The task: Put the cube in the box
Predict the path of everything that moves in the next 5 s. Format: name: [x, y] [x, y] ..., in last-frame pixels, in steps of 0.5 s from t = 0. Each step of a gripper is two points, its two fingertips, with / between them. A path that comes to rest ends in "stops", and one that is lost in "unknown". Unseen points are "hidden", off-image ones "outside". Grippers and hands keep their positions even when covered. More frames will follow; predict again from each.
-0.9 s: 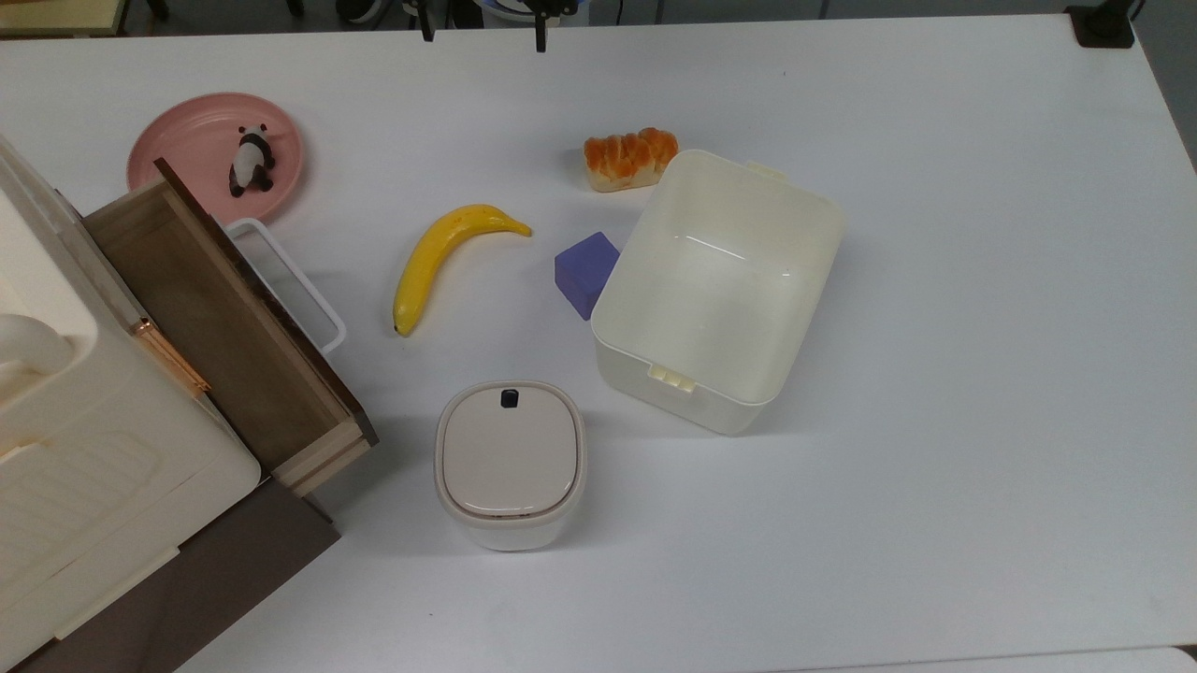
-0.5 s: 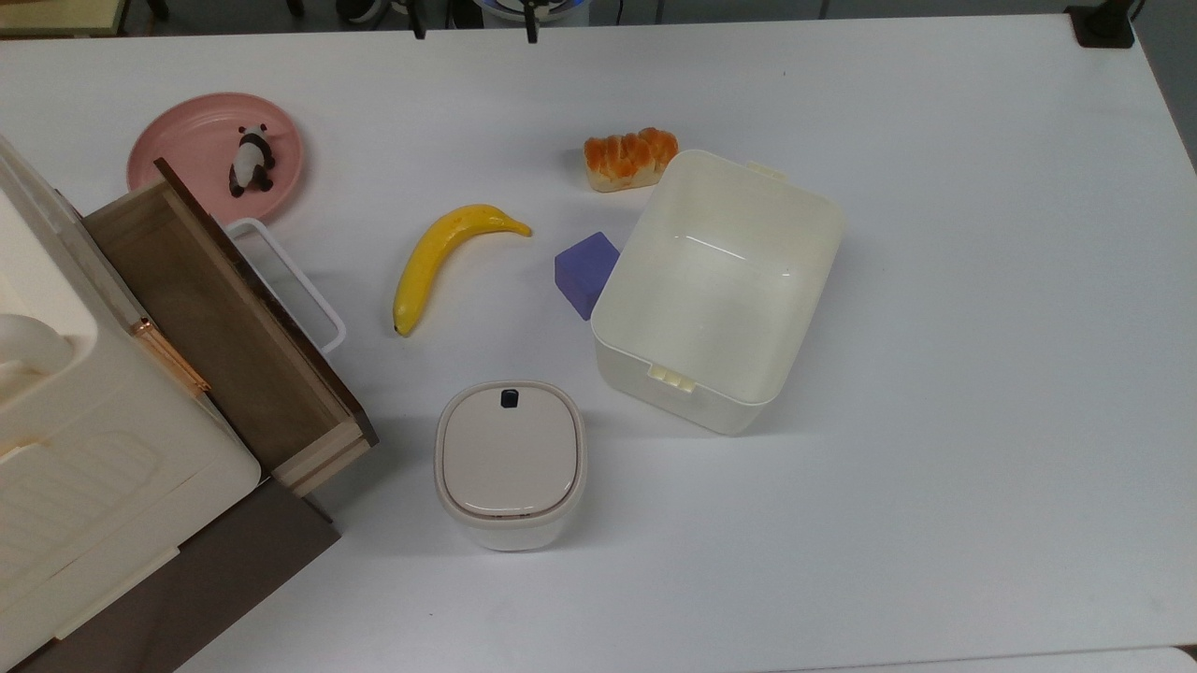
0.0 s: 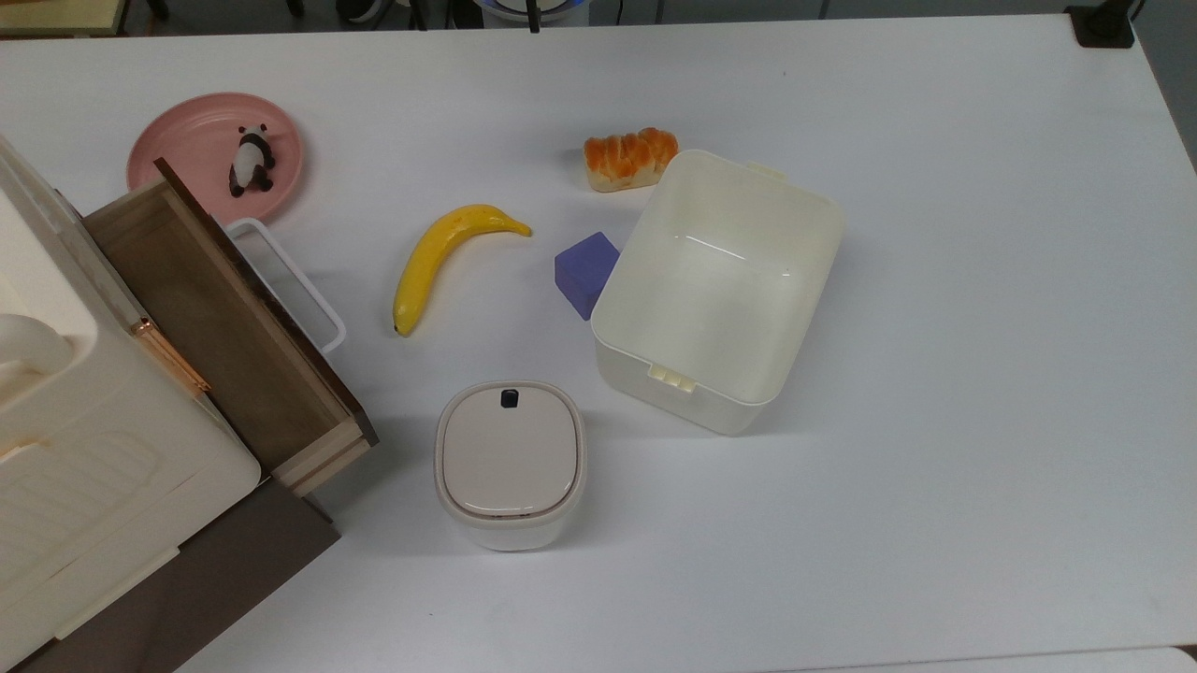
gripper: [431, 21]/[532, 25] [431, 21]/[532, 22] [431, 20]/[532, 22] [431, 29]/[534, 22] [438, 55]/[530, 16] [471, 138]/[551, 90] [505, 200]/[579, 154] [540, 240]/[605, 191] [554, 261]/[615, 212] [564, 271]/[623, 224] [560, 281]/[618, 234]

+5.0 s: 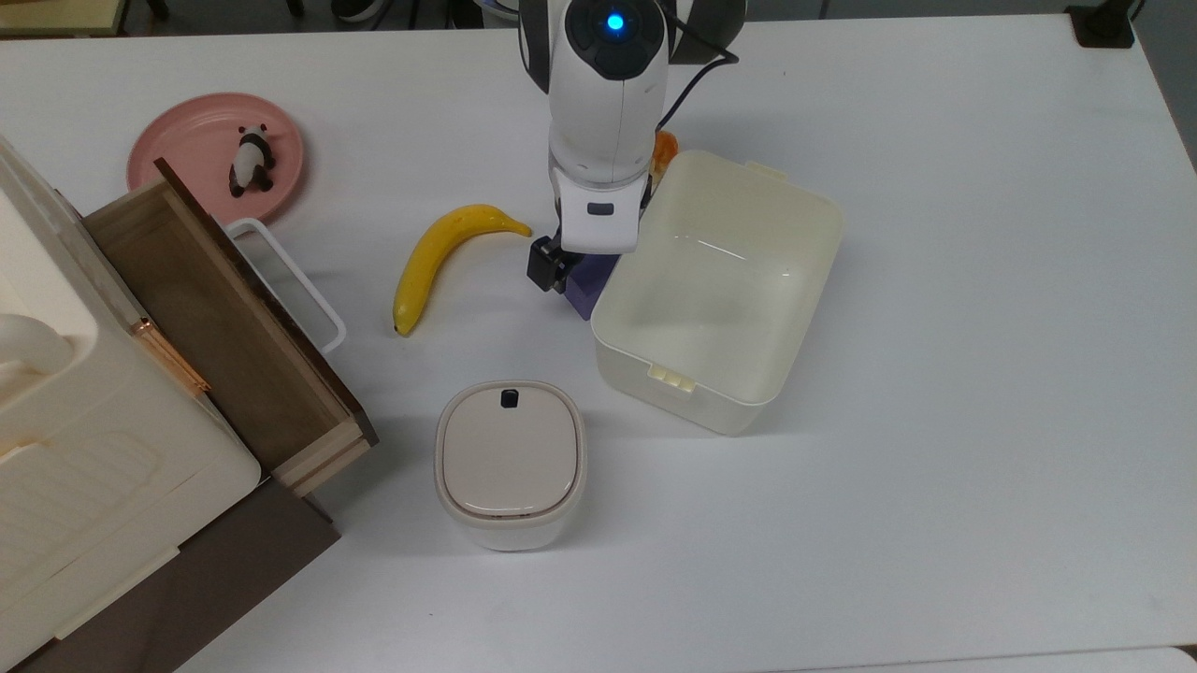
purple cube: [591, 277] [591, 278] [584, 287] [557, 260] [551, 194] [600, 184] [672, 184] [705, 247] [708, 330] [670, 317] [662, 314]
gripper: [560, 280]/[618, 233] [558, 289]/[613, 242] [562, 291]/[595, 261] [538, 274]/[577, 246] [508, 178]/[553, 153] [584, 184]/[625, 154] [637, 196]/[675, 163] [700, 184]/[741, 143] [701, 181]/[765, 124] [609, 135]/[693, 91] [450, 35]/[560, 26]

